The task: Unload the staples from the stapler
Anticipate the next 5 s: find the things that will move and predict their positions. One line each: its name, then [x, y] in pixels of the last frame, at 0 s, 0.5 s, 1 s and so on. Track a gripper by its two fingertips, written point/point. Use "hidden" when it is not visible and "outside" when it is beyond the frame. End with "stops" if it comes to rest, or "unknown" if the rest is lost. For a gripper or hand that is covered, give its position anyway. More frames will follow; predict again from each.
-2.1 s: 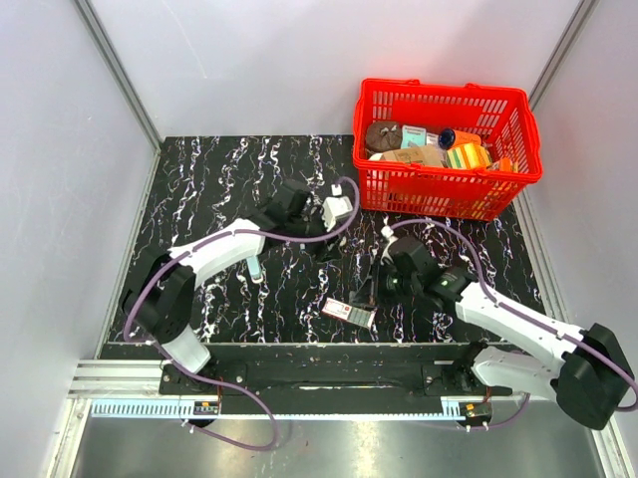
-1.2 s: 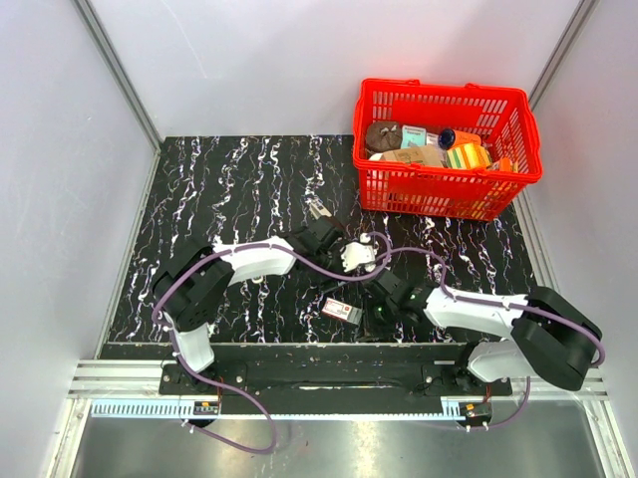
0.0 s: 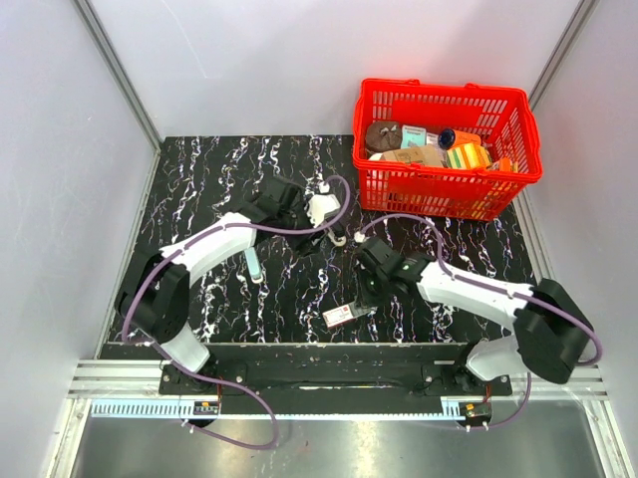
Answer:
left gripper: [302, 255]/[320, 248] [295, 255]/[314, 249] [295, 255]/[314, 249] [295, 254]/[313, 248] [293, 251]/[311, 245] [293, 246]/[312, 239] [294, 246]/[313, 239] [287, 258]/[308, 251] [287, 266]/[308, 259] [289, 268]/[311, 262] [295, 260]/[314, 253]
right gripper: [361, 306]/[368, 307] [360, 307]/[365, 308] [359, 310]/[364, 311] [357, 307]/[363, 308] [357, 293]/[368, 292] [369, 276]/[381, 276] stops

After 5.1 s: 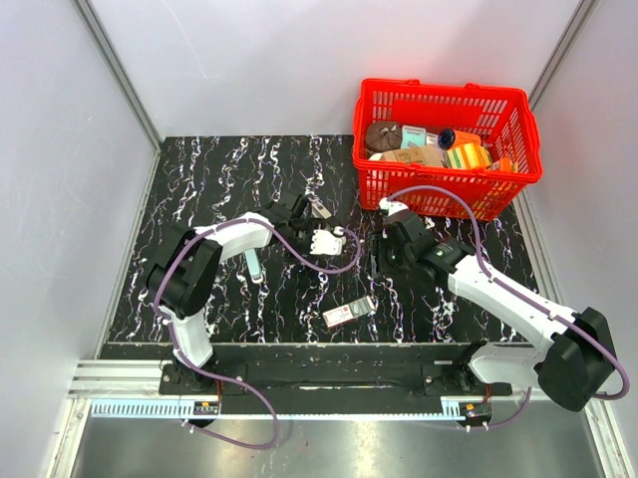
left gripper: [297, 258]/[315, 251] [295, 258]/[308, 253] [298, 256]/[305, 253] [300, 247]/[304, 245] [313, 212]/[316, 210] [324, 199]/[325, 197] [326, 198]/[327, 196] [326, 197]/[327, 195] [320, 199]/[321, 192] [312, 210]/[309, 197] [313, 243]/[304, 228]
right gripper: [373, 275]/[383, 275] [377, 275]/[384, 275] [380, 274]/[385, 274] [383, 272]/[387, 272] [360, 249]/[371, 259] [337, 221]/[356, 240] [327, 204]/[345, 224] [326, 199]/[334, 210] [337, 221]/[341, 226] [357, 262]/[360, 265] [366, 295]/[370, 297]

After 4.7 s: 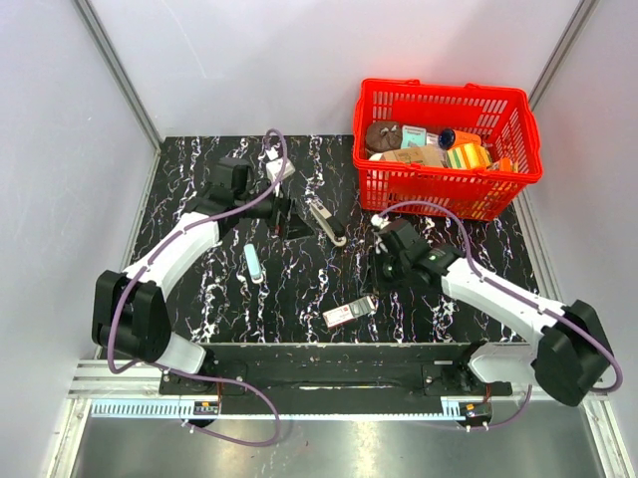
left gripper: [312, 235]/[304, 221] [314, 250]/[303, 234] [315, 256]/[304, 239] [317, 258]/[305, 241] [313, 259]/[306, 244] [293, 274]/[311, 268] [294, 315]/[313, 305] [302, 320]/[323, 310] [308, 320]/[328, 308] stops
right gripper: [367, 287]/[371, 289] [366, 302]/[370, 303] [366, 306]/[370, 307] [365, 304]/[371, 305] [365, 300]/[373, 300] [370, 287]/[380, 287] [380, 295]/[388, 296] [381, 297]/[389, 298] [382, 300]/[389, 301] [371, 301]/[378, 303] [364, 303]/[371, 305]

